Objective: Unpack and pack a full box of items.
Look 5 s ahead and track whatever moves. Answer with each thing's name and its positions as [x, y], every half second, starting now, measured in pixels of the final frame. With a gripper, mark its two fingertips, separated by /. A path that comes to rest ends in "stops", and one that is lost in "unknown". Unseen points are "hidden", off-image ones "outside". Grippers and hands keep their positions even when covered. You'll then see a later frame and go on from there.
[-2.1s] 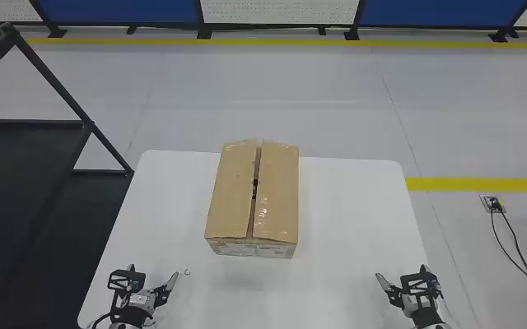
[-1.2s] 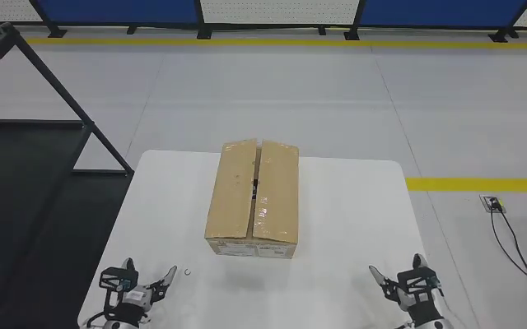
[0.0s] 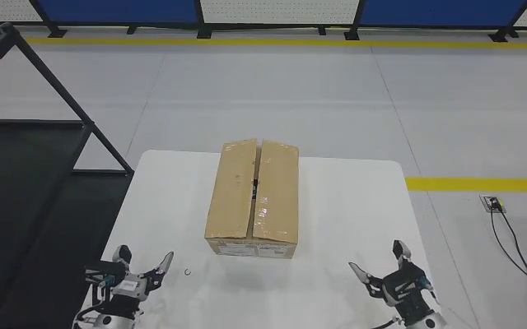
robot's left gripper: [120, 246]/[174, 253] [125, 239]/[178, 246] [130, 236]/[182, 244] [137, 229]/[187, 240] [146, 221]/[195, 229] [150, 218]/[199, 226] [164, 220]/[212, 230] [175, 223]/[222, 237] [166, 223]/[215, 235] [154, 223]/[204, 232] [151, 223]/[201, 230]
robot's right gripper: [347, 266]/[399, 240] [330, 266]/[382, 233] [322, 267]/[376, 230] [316, 283]/[367, 238] [297, 278]/[345, 234] [284, 278]/[328, 232] [263, 257]/[302, 216] [266, 243]/[303, 209] [268, 239]/[301, 208] [279, 221]/[288, 213] [286, 219]/[287, 218]

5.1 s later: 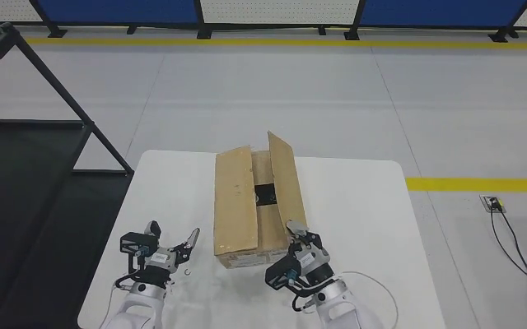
brown cardboard box: [259, 206] [258, 216] [256, 222] [252, 224] [250, 223] [253, 222] [256, 220] [260, 218] [266, 215] stops
clear tape strip: [251, 146] [248, 152] [244, 155] [241, 155] [231, 157] [229, 158] stops
robot's left gripper: [150, 222]/[201, 230] [141, 218]/[192, 224] [137, 219]/[189, 224] [133, 220]/[185, 225] [141, 223]/[192, 232] [176, 238]/[218, 270] [198, 241]/[236, 279] [217, 239]/[255, 277] [231, 232]/[269, 271] [164, 224]/[210, 248] [129, 201]/[179, 217]
robot's right gripper: [287, 220]/[287, 219] [292, 229]/[292, 229] [297, 235]/[298, 235] [294, 232]/[295, 231] [299, 221]/[299, 220] [289, 246]/[326, 206] [291, 260]/[334, 211] [295, 264]/[340, 215] [302, 270]/[349, 220] [296, 273]/[341, 222] [288, 302]/[330, 256]

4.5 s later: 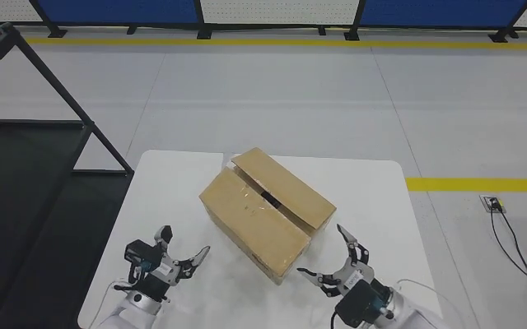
brown cardboard box: [266, 215] [266, 215] [266, 215] [266, 214] [267, 212] [273, 210] [278, 212] [283, 214] [287, 216] stops
clear tape strip: [227, 161] [227, 161] [227, 161] [227, 161] [226, 161] [226, 165] [227, 170] [228, 174] [229, 178] stops
robot's left gripper: [164, 224]/[210, 248] [129, 201]/[179, 217] [127, 198]/[177, 212] [131, 179]/[178, 187] [142, 176]/[188, 187] [164, 175]/[207, 192] [180, 187]/[220, 209] [188, 197]/[227, 223] [200, 207]/[237, 238] [169, 198]/[212, 219] [174, 173]/[213, 199]
robot's right gripper: [296, 273]/[341, 222] [288, 302]/[330, 256] [285, 302]/[327, 256] [270, 290]/[320, 260] [270, 270]/[320, 247] [295, 262]/[348, 246] [307, 270]/[356, 244] [312, 269]/[359, 239] [312, 269]/[359, 236] [303, 275]/[348, 234] [321, 288]/[373, 247]

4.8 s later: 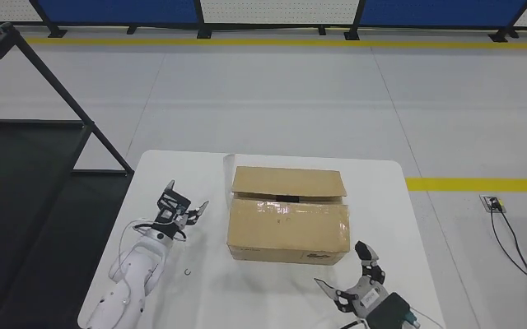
clear tape strip: [229, 179] [228, 180] [228, 180] [225, 180] [216, 182] [204, 187] [196, 198] [194, 210] [190, 215] [181, 222] [183, 225]
robot's left gripper: [168, 179]/[210, 203] [175, 173]/[213, 199] [198, 159]/[225, 189] [207, 153]/[233, 183] [189, 158]/[222, 182] [163, 164]/[203, 180] [138, 178]/[183, 189] [113, 200]/[160, 209] [108, 206]/[157, 215] [74, 225]/[127, 226] [46, 234]/[110, 227]
robot's right gripper: [313, 282]/[362, 240] [321, 295]/[374, 253] [321, 291]/[375, 249] [323, 294]/[378, 253] [318, 293]/[371, 250] [314, 292]/[364, 247] [311, 290]/[360, 243] [305, 283]/[351, 233] [302, 280]/[346, 229] [299, 279]/[342, 226] [297, 277]/[339, 220]

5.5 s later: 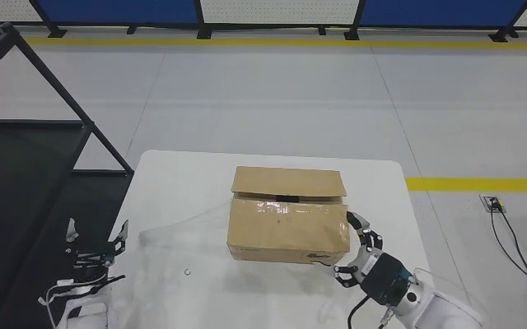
brown cardboard box: [288, 216] [288, 216] [288, 216] [288, 216] [288, 216] [288, 216] [288, 228] [288, 228] [288, 227] stops
robot's left gripper: [63, 220]/[130, 220] [112, 196]/[173, 210] [132, 187]/[191, 208] [138, 185]/[195, 207] [140, 184]/[196, 205] [159, 189]/[211, 218] [192, 213]/[232, 259] [197, 218]/[234, 260] stops
robot's right gripper: [309, 265]/[351, 210] [333, 243]/[360, 197] [363, 212]/[370, 187] [353, 205]/[357, 192] [348, 212]/[346, 204] [352, 250]/[341, 222] [345, 301]/[337, 258] [371, 253]/[347, 232] [364, 223]/[344, 219] [343, 194]/[338, 207] [342, 156]/[330, 175]

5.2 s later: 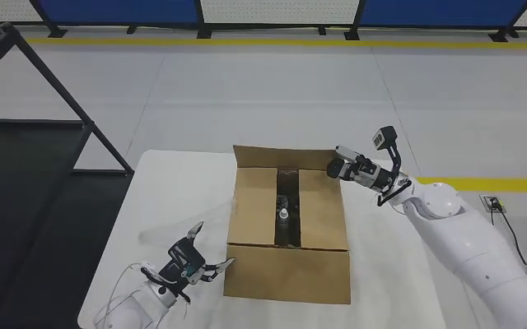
robot's left gripper: [198, 218]/[235, 260] [198, 218]/[235, 260] [198, 218]/[235, 260] [198, 218]/[235, 260] [199, 219]/[236, 259] [188, 213]/[229, 252] [149, 204]/[198, 231] [148, 204]/[197, 230] [141, 205]/[191, 228] [117, 210]/[169, 227] [101, 215]/[154, 229]
robot's right gripper: [338, 147]/[329, 166] [334, 148]/[325, 168] [323, 122]/[321, 151] [310, 129]/[319, 160] [310, 128]/[321, 158] [299, 126]/[302, 154] [273, 151]/[286, 173] [270, 163]/[285, 184] [258, 163]/[273, 185] [232, 151]/[247, 175] [203, 156]/[224, 177]

